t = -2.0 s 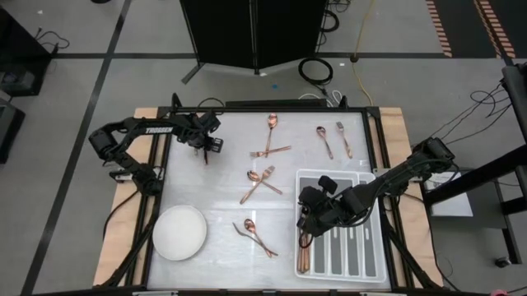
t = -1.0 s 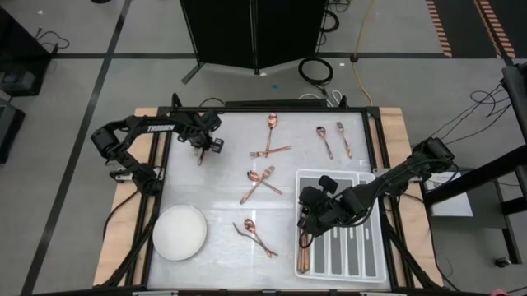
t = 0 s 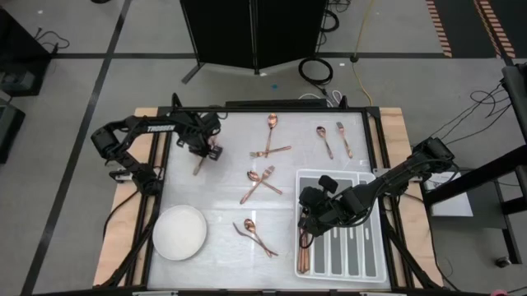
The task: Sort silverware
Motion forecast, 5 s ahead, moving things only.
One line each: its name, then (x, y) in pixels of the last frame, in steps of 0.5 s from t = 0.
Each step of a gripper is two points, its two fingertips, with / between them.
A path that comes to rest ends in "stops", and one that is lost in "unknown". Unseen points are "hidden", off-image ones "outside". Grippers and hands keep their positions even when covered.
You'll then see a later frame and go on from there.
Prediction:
copper knife: (207, 150) (201, 163) (198, 169) (198, 169) (198, 169) (198, 169) (198, 169) (198, 169) (198, 170) (198, 172) (198, 175)
robot's left gripper: (203, 157)/(205, 158) (193, 172)/(194, 173) (195, 180)/(196, 181) (190, 175)/(191, 177) (192, 170)/(196, 175) (188, 174)/(192, 178) (189, 175)/(194, 179) (191, 177)/(194, 180) stops

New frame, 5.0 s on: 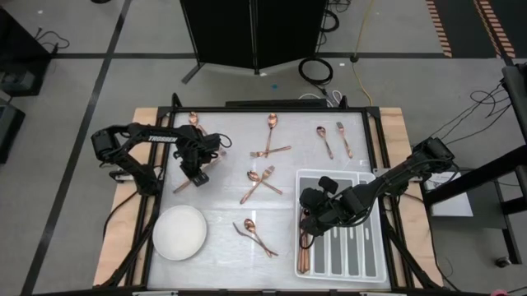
copper knife: (198, 175) (203, 176) (209, 176) (216, 181) (221, 181) (224, 182) stops
robot's left gripper: (190, 180)/(191, 181) (195, 180)/(196, 181) (204, 180)/(204, 181) (213, 183)/(213, 184) (217, 184)/(217, 185) (217, 185)/(217, 186) (216, 186)/(216, 188) (215, 178)/(215, 180) (210, 170)/(210, 171) (201, 148)/(205, 153) (203, 148)/(207, 154)
robot's right gripper: (301, 204)/(303, 200) (295, 207)/(296, 202) (261, 200)/(261, 196) (236, 180)/(236, 175) (233, 179)/(233, 175) (235, 178)/(234, 174) (228, 183)/(227, 179) (224, 183)/(222, 179) (220, 190)/(218, 186) (217, 187)/(215, 181) (219, 186)/(216, 178)

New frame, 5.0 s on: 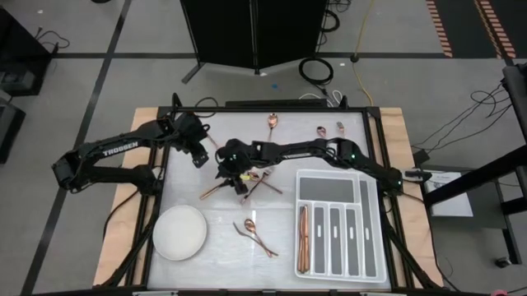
copper knife: (226, 183) (226, 183) (226, 183) (226, 183) (226, 183) (226, 183) (225, 182) (225, 179) (249, 188) (285, 221) (292, 228)
robot's left gripper: (203, 148)/(207, 154) (204, 147)/(208, 153) (204, 146)/(208, 153) (204, 147)/(207, 153) (204, 147)/(208, 153) (204, 147)/(207, 153) (203, 146)/(206, 153) (203, 146)/(207, 153) (205, 144)/(208, 151) (207, 142)/(210, 149) (211, 141)/(214, 148)
robot's right gripper: (219, 186)/(216, 178) (221, 192)/(218, 186) (216, 191)/(213, 185) (220, 189)/(217, 183) (224, 188)/(222, 182) (224, 185)/(223, 183) (221, 184)/(220, 182) (217, 180)/(216, 179) (247, 188)/(247, 187) (290, 233)/(289, 232) (315, 241)/(314, 241)

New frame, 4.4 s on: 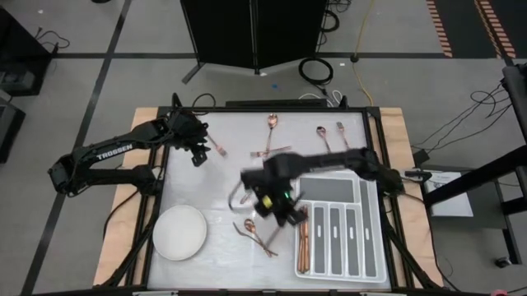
copper knife: (284, 220) (291, 226) (297, 233) (304, 240) stops
robot's left gripper: (207, 142)/(210, 149) (211, 141)/(214, 148) (214, 136)/(218, 143) (215, 136)/(219, 142) (216, 137)/(220, 144) (217, 140)/(221, 147) (236, 144)/(237, 152) (243, 161)/(244, 169) (228, 172)/(231, 179) (228, 180)/(232, 188) (233, 156)/(237, 163)
robot's right gripper: (282, 226)/(282, 225) (313, 239)/(312, 238) (309, 242)/(308, 242) (308, 246)/(306, 245) (305, 247)/(303, 246) (306, 247)/(300, 246) (299, 227)/(294, 223) (303, 171)/(302, 165) (303, 147)/(305, 143) (308, 153)/(311, 148) (324, 131)/(327, 127)

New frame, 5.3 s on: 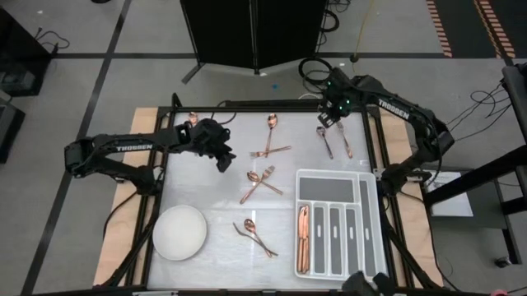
copper fork: (344, 140) (344, 140) (344, 140) (344, 140) (345, 140) (330, 141) (310, 142) (294, 153) (284, 172) (277, 176) (273, 173)
robot's left gripper: (232, 150)/(235, 156) (231, 151)/(234, 158) (232, 149)/(235, 156) (234, 148)/(237, 154) (234, 148)/(237, 154) (235, 147)/(238, 154) (255, 132)/(255, 142) (258, 139)/(257, 148) (258, 143)/(254, 153) (269, 153)/(264, 164) (269, 159)/(263, 170)
robot's right gripper: (330, 118)/(334, 115) (343, 119)/(348, 116) (342, 131)/(346, 129) (340, 136)/(344, 134) (343, 137)/(343, 136) (338, 132)/(338, 132) (305, 129)/(305, 129) (294, 149)/(294, 149) (282, 172)/(282, 172) (274, 180)/(274, 180) (270, 172)/(270, 172)

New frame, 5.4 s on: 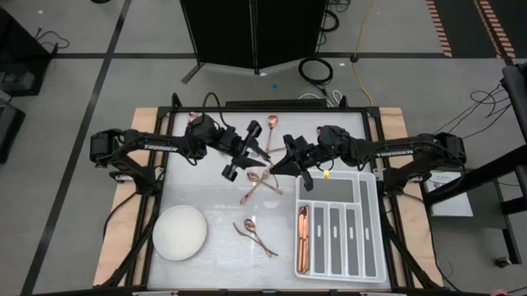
copper fork: (273, 172) (270, 170) (274, 159) (277, 154) (278, 148) (280, 143) (282, 142) (287, 156) (301, 187) (323, 216) (322, 234)
robot's left gripper: (269, 159)/(265, 166) (272, 157)/(272, 157) (277, 142)/(277, 142) (276, 141)/(276, 141) (276, 137)/(276, 144) (266, 126)/(268, 133) (250, 133)/(252, 140) (241, 147)/(241, 153) (237, 158)/(236, 166) stops
robot's right gripper: (270, 170)/(270, 170) (269, 168)/(269, 166) (270, 156)/(270, 151) (272, 154)/(272, 152) (272, 148)/(272, 148) (274, 139)/(274, 139) (275, 138)/(275, 138) (278, 152)/(278, 152) (297, 188)/(297, 188) (319, 216)/(319, 216) (319, 231)/(319, 231)

